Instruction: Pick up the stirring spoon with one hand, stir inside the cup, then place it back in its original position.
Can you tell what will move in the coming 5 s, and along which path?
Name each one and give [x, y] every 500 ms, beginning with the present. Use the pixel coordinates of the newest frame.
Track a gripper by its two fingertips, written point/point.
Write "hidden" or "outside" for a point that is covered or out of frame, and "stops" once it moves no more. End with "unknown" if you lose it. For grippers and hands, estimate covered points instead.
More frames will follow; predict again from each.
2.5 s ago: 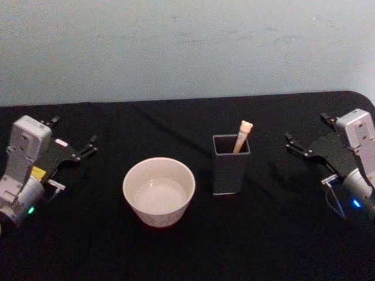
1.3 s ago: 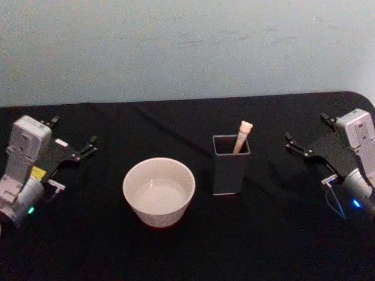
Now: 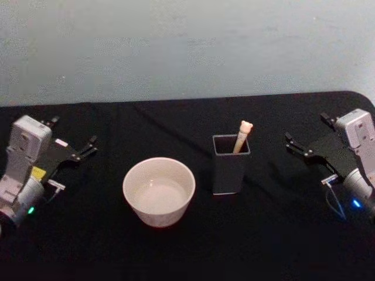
metal spoon with beige bear handle: [236, 151] [236, 151] [236, 151] [236, 151] [236, 151] [236, 151] [236, 151] [236, 152] [234, 153] [233, 154] [235, 142]
robot's right gripper: [290, 136]/[323, 117] [290, 136]/[323, 117] [277, 136]/[308, 117] [253, 150]/[275, 130] [238, 143]/[258, 123] [228, 142]/[248, 121] [223, 144]/[242, 122] [225, 141]/[241, 123] [230, 136]/[237, 128] [232, 134]/[236, 130] [234, 122]/[239, 116]

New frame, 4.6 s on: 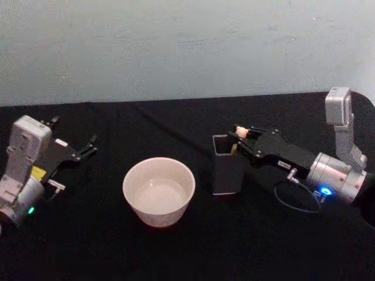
metal spoon with beige bear handle: [233, 154] [236, 136] [243, 103] [210, 112] [179, 137] [167, 155] [165, 167] [175, 169] [171, 180] [162, 177] [167, 166]
robot's right gripper: [232, 134]/[236, 129] [237, 115]/[242, 110] [249, 77]/[255, 71] [212, 86]/[217, 79] [176, 111]/[181, 104] [159, 139]/[164, 132] [157, 146]/[162, 140] [169, 144]/[174, 137] [171, 164]/[175, 156] [152, 160]/[156, 152] [162, 143]/[167, 136]

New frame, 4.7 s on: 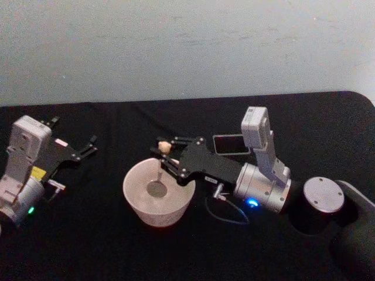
metal spoon with beige bear handle: [160, 170] [171, 164] [166, 179] [165, 185] [171, 179] [176, 172] [172, 174] [163, 175] [167, 164] [174, 166] [173, 182]
robot's right gripper: [154, 151]/[158, 144] [166, 143]/[171, 136] [172, 154]/[177, 147] [151, 164]/[155, 156] [160, 142]/[165, 135] [168, 141]/[173, 134] [171, 157]/[175, 149] [152, 156]/[156, 149] [162, 141]/[167, 135] [169, 143]/[174, 136] [169, 161]/[173, 154]

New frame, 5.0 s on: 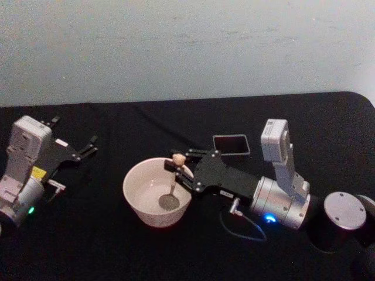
metal spoon with beige bear handle: [173, 182] [158, 177] [172, 164] [177, 150] [187, 133] [219, 112] [238, 113] [239, 127] [236, 138] [233, 149] [232, 152]
robot's right gripper: [169, 161]/[173, 154] [152, 157]/[157, 149] [166, 144]/[171, 137] [167, 141]/[172, 134] [183, 110]/[189, 102] [222, 84]/[228, 77] [242, 89]/[248, 82] [237, 109]/[242, 102] [233, 126]/[238, 121] [231, 129]/[236, 125] [230, 129]/[237, 123]

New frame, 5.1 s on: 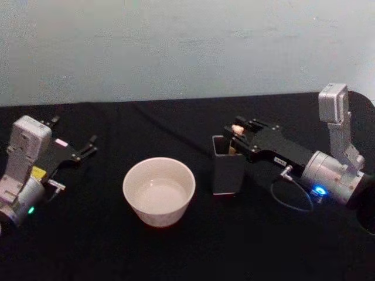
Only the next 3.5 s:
robot's right gripper: [228, 130]/[238, 121] [222, 135]/[243, 117] [226, 117]/[251, 95] [261, 98]/[294, 85] [259, 132]/[290, 120] stops

